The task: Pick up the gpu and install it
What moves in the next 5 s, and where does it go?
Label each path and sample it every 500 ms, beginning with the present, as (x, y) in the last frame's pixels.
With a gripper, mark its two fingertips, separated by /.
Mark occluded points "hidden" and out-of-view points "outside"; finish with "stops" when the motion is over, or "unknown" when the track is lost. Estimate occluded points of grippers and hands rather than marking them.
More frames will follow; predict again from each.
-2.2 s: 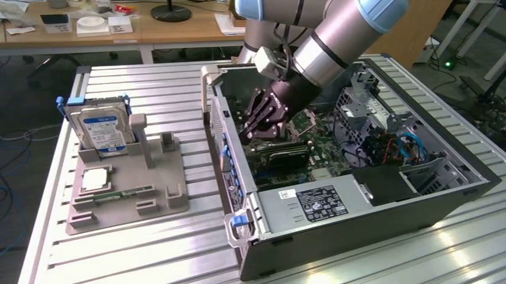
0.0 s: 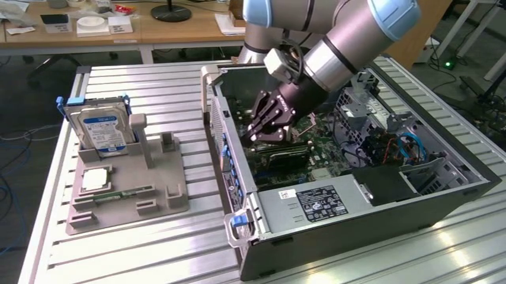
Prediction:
gripper: (244, 146)/(244, 146) (244, 147)/(244, 147) (243, 148)/(243, 148) (242, 149)/(242, 149) (243, 150)/(243, 150) (245, 150)/(245, 150) (247, 149)/(247, 150) (248, 146)/(248, 146) (250, 146)/(250, 147) (255, 148)/(256, 148) (261, 149)/(261, 149)

